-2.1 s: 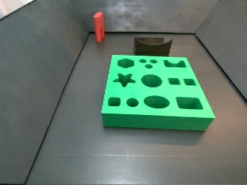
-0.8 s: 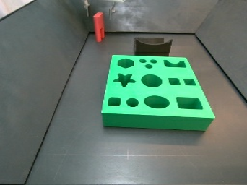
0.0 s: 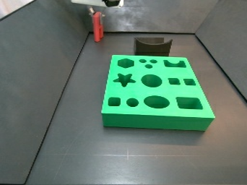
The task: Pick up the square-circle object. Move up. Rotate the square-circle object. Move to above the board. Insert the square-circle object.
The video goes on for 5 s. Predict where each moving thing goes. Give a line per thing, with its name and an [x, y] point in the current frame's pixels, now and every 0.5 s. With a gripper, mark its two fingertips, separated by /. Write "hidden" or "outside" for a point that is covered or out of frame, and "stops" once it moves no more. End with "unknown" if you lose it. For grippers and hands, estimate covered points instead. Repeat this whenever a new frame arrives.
red square-circle peg: [98, 27] [97, 26] [97, 21] [98, 12] [104, 4] [107, 0] [107, 5] [107, 14] [107, 23] [108, 37] [109, 42]
gripper: [103, 24]/[94, 23] [102, 23]/[93, 22] [102, 19]/[93, 18] [102, 8]/[93, 7] outside outside outside outside [114, 19]/[103, 19] [115, 35]/[104, 35] [115, 39]/[105, 38]

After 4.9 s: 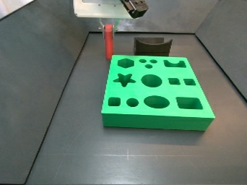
red square-circle peg: [109, 42] [109, 42] [109, 42] [109, 42] [109, 42] [109, 42] [109, 42] [109, 42] [109, 42] [109, 39] [107, 26]
gripper: [115, 39]/[105, 38] [122, 37]/[99, 37] [122, 20]/[97, 20] [121, 19]/[97, 17] [119, 21]/[99, 16] [116, 22]/[103, 15] [111, 22]/[107, 14] [108, 23]/[109, 15] [108, 38]/[109, 29] [109, 44]/[110, 39] [108, 28]/[108, 24]

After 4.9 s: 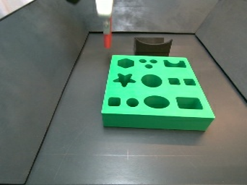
red square-circle peg: [108, 30] [107, 12] [105, 0] hidden hidden hidden hidden hidden hidden [120, 4] [123, 28]
gripper: [108, 32]/[109, 28] [107, 12]/[108, 8] outside outside outside outside outside outside outside outside [135, 35]/[113, 34]

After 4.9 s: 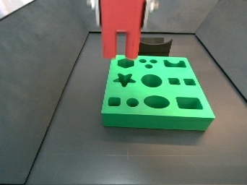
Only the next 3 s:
red square-circle peg: [122, 22] [126, 51] [129, 75] [126, 80] [127, 80] [125, 78] [123, 81]
gripper: [135, 30]/[112, 29] [138, 59]/[117, 59] [139, 83]/[120, 83] [136, 83]/[118, 83] [137, 84]/[119, 83] [136, 82]/[117, 81] [134, 83]/[115, 83]

